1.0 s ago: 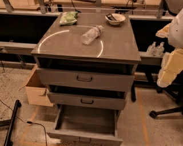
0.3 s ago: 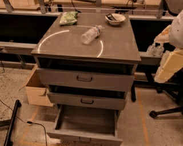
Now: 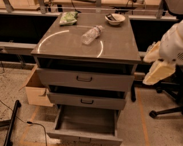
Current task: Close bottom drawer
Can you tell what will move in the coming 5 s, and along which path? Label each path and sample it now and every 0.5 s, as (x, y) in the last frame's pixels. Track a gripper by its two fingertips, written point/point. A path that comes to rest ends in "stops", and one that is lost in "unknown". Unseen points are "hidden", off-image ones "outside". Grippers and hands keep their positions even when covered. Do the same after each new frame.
robot gripper with yellow padded fingers: (144, 60)/(145, 82) (124, 90)/(125, 98) (108, 112)/(109, 115) (108, 113)/(109, 116) (107, 117)/(108, 120) (101, 130)/(101, 133) (96, 135)/(97, 138) (97, 133)/(97, 136) (98, 131)/(98, 134) (102, 137)/(101, 139) (102, 140)/(102, 143)

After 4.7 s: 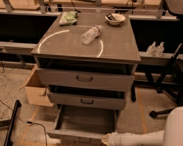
grey bottom drawer with black handle: (86, 126) (86, 126) (86, 126) (86, 125) (87, 122) (87, 118) (87, 115) (88, 111) (88, 109) (88, 107) (88, 107)
robot gripper with yellow padded fingers: (102, 138)/(102, 141) (102, 141)/(101, 144) (101, 142)/(101, 144) (100, 141)/(100, 143) (101, 136)/(101, 138) (102, 131)/(101, 134) (102, 127)/(102, 129) (103, 122)/(102, 125) (103, 119)/(103, 121) (104, 117)/(103, 119) (104, 119)/(104, 121)

